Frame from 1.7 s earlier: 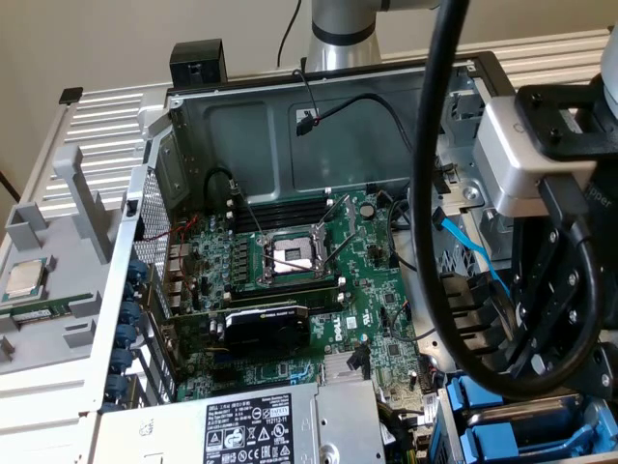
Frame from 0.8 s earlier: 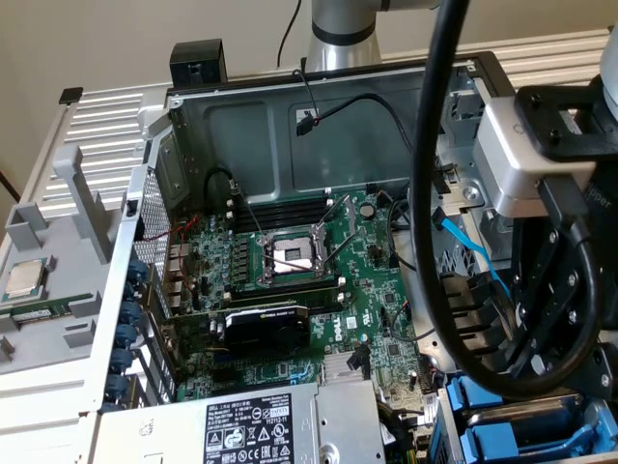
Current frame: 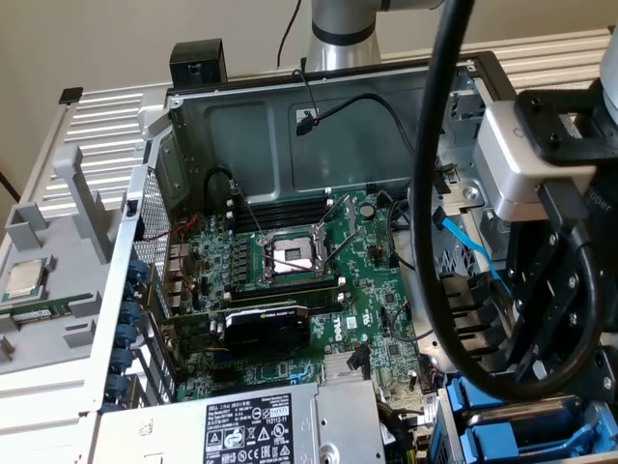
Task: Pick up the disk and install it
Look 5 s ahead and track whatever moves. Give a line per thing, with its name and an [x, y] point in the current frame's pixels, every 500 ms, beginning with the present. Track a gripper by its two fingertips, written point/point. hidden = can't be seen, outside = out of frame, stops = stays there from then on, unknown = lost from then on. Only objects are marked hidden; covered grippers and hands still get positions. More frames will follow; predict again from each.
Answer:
black two-finger robot gripper: [501, 379]/[507, 385] [507, 369]/[513, 375] [513, 359]/[519, 364] [519, 348]/[525, 354] [526, 340]/[532, 345] [535, 337]/[541, 343] stops

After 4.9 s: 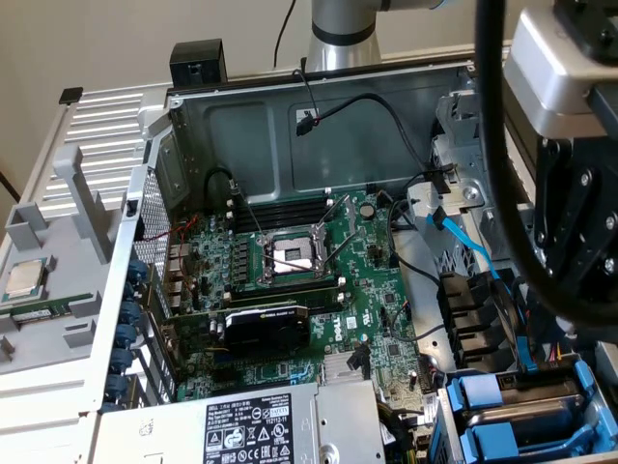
black two-finger robot gripper: [536, 338]/[542, 344] [537, 341]/[543, 347] [537, 344]/[544, 349] [536, 347]/[544, 352] [537, 350]/[545, 355] [538, 353]/[547, 358] [540, 356]/[548, 361] [541, 358]/[549, 363] [540, 355]/[549, 359] [540, 351]/[549, 356] [540, 348]/[549, 353]

